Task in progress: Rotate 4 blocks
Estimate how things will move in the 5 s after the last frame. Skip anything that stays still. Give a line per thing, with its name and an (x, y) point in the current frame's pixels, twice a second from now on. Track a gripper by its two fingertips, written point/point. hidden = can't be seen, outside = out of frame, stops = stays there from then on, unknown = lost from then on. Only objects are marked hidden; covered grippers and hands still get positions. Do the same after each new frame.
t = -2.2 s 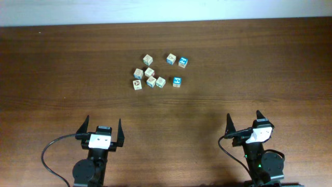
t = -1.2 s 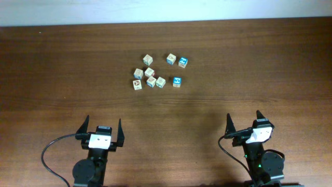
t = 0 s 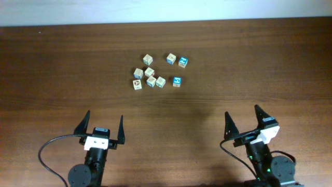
wooden block with blue 5: (177, 82) (177, 82) (177, 82) (180, 87) (184, 97) (189, 107) stops
wooden block with green side: (161, 82) (161, 82) (161, 82) (161, 82) (161, 82) (161, 82) (161, 82) (167, 92) (177, 108) stops
wooden picture block with blue side: (151, 82) (151, 82) (151, 82) (151, 82) (151, 82) (151, 82) (151, 82) (151, 82) (151, 82) (152, 82) (156, 87)
robot's left gripper: (90, 111)/(120, 115) (110, 58)/(135, 69) (96, 50)/(124, 53) (93, 58)/(118, 56) stops
robot's right gripper: (227, 112)/(253, 105) (210, 64)/(234, 60) (173, 68)/(189, 70) (173, 78)/(180, 79) (187, 94)/(193, 94) (183, 104)/(192, 103) (156, 74)/(169, 77) (164, 86)/(171, 87) (172, 105)/(180, 104) (146, 72)/(162, 75) (152, 80)/(158, 81)

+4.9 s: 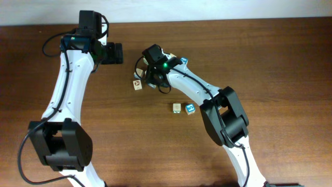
wooden block with blue 5: (190, 109) (190, 109) (190, 109) (190, 109) (190, 109) (190, 109) (186, 110) (180, 111) (179, 112) (178, 111) (176, 111)
wooden block with blue 2: (183, 62) (183, 62) (183, 62) hidden (186, 75) (201, 91) (197, 108) (193, 113) (192, 114) (189, 113) (185, 111)
wooden block with green side: (177, 108) (177, 108) (178, 108) (178, 108) (178, 108) (178, 108) (176, 108) (173, 107) (172, 107) stops
wooden picture block with blue side: (153, 83) (168, 106) (167, 106) (167, 106) (167, 106) (167, 106) (166, 106) (165, 106) (164, 106) (164, 105) (162, 105)
robot's right gripper: (149, 78)/(159, 80) (164, 103)/(169, 103) (173, 55)/(185, 57) (180, 59)/(187, 60) (181, 71)/(186, 71) (198, 90)/(203, 90) (189, 106)/(194, 107) (186, 109)/(197, 110) (198, 97)/(208, 98) (190, 114)/(194, 115) (175, 91)/(183, 91)

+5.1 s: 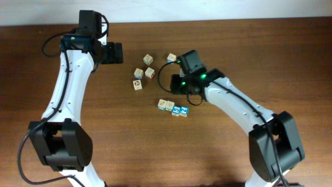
wooden block with blue 5: (176, 111) (176, 111) (176, 111) (168, 110) (163, 109) stops
wooden block with blue 2: (184, 111) (184, 111) (184, 111) (176, 109) (171, 108) stops
wooden block with green side: (170, 106) (169, 107) (168, 110) (161, 110) (155, 110) stops
wooden picture block with blue side: (162, 104) (161, 106) (160, 108) (153, 109) (147, 109) stops
robot's left gripper: (93, 57)/(118, 55) (92, 57)/(118, 55) (92, 57)/(118, 55) (93, 57)/(119, 55) (93, 57)/(119, 55) (93, 57)/(119, 55) (93, 57)/(119, 55) (93, 57)/(119, 55) (79, 61)/(103, 56) (80, 62)/(105, 57) (126, 101)/(126, 101)
robot's right gripper: (171, 87)/(178, 87) (164, 95)/(170, 96) (168, 96)/(175, 96) (188, 112)/(193, 113) (178, 109)/(183, 109) (169, 96)/(169, 96) (168, 102)/(168, 102) (185, 89)/(186, 89) (147, 98)/(147, 98) (148, 101)/(148, 101) (181, 105)/(181, 105)

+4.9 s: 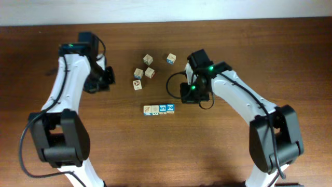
wooden block with blue 5: (163, 109) (168, 110) (169, 110) (169, 111) (170, 111) (170, 110) (167, 108) (159, 106) hidden hidden (158, 106)
wooden block with blue 2: (171, 109) (176, 109) (177, 110) (177, 110) (177, 110) (178, 109) (174, 106) (166, 104) hidden hidden (160, 103)
wooden block with green side: (155, 110) (160, 111) (161, 111) (162, 111) (162, 111) (163, 111) (159, 109) (152, 108) hidden hidden (157, 109)
wooden picture block with blue side: (147, 110) (153, 110) (154, 111) (154, 112) (154, 112) (155, 112) (152, 111) (146, 110) hidden hidden (158, 111)
robot's left gripper: (107, 88)/(107, 88) (144, 108)/(144, 108) (151, 109)/(151, 109) (144, 108)/(144, 108) (149, 111)/(149, 111) (152, 111)/(152, 111) (149, 111)/(149, 111) (143, 111)/(143, 111) (150, 111)/(150, 111) (148, 111)/(148, 111) (147, 110)/(147, 110)
robot's right gripper: (183, 100)/(183, 100) (181, 108)/(181, 108) (182, 110)/(182, 110) (182, 109)/(182, 109) (182, 110)/(182, 110) (183, 110)/(183, 110) (178, 107)/(179, 107) (168, 103)/(168, 103) (145, 110)/(145, 110) (159, 93)/(160, 93) (167, 106)/(167, 106)

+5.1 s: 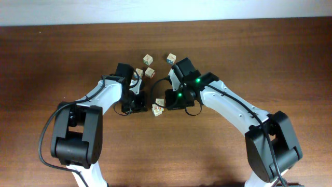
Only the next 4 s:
robot's left gripper: (147, 110)/(147, 110) (147, 110)/(147, 110) (85, 56)/(91, 54) (71, 57)/(97, 48) (70, 57)/(97, 48) (70, 57)/(97, 48) (84, 93)/(114, 100) (89, 114)/(117, 120) (88, 114)/(117, 120)
robot's right gripper: (166, 106)/(166, 106) (162, 106)/(162, 106) (228, 77)/(237, 77) (246, 86)/(281, 86) (223, 115)/(250, 107) (223, 117)/(249, 110) stops

